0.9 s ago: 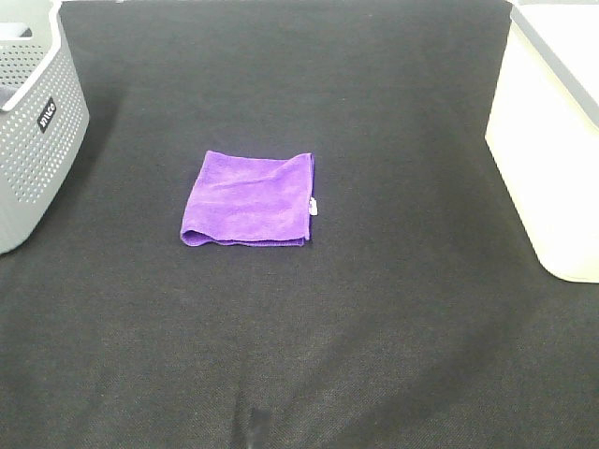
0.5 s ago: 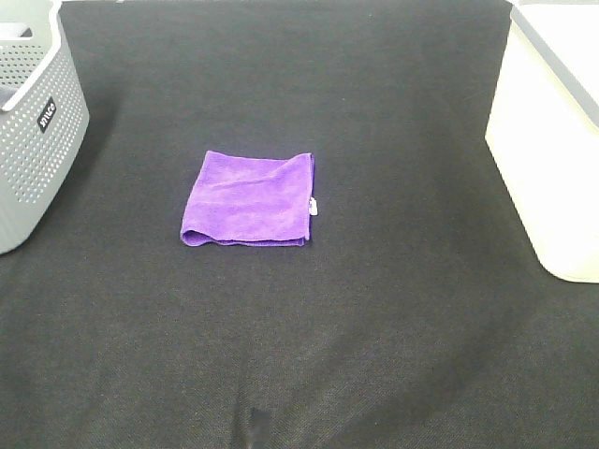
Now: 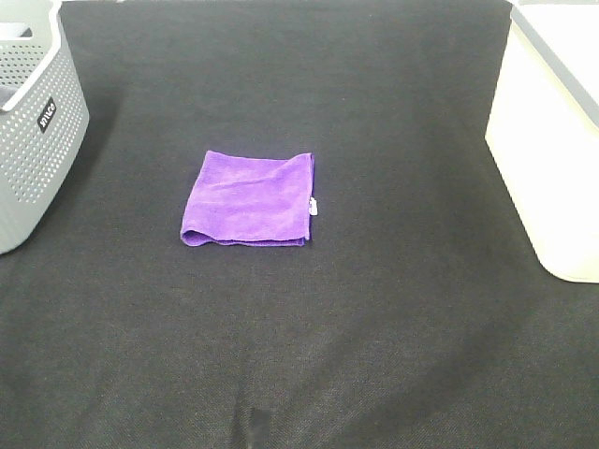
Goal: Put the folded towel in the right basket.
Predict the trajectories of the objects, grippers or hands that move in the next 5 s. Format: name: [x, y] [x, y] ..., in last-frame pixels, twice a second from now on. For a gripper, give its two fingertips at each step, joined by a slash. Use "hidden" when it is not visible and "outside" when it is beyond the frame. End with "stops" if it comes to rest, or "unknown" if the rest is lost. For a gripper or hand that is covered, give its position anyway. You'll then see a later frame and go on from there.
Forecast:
black robot gripper: outside outside outside outside outside outside outside [294, 110]/[370, 148] [286, 140]/[352, 172] [279, 170]/[339, 196] [278, 176]/[330, 197]

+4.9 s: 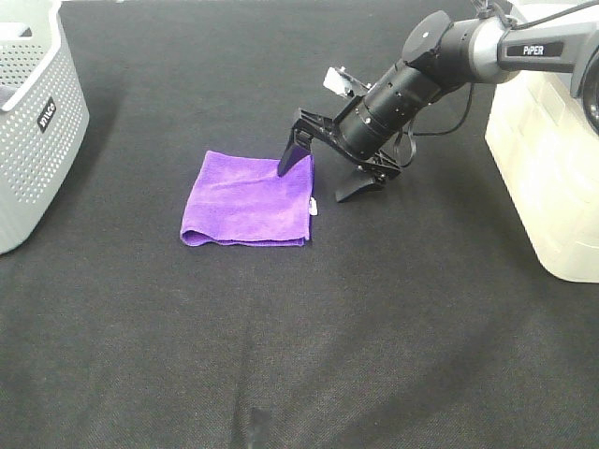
black robot gripper: [280, 175]/[337, 200] [275, 178]/[312, 190] [269, 180]/[287, 179] outside outside outside outside outside outside outside outside

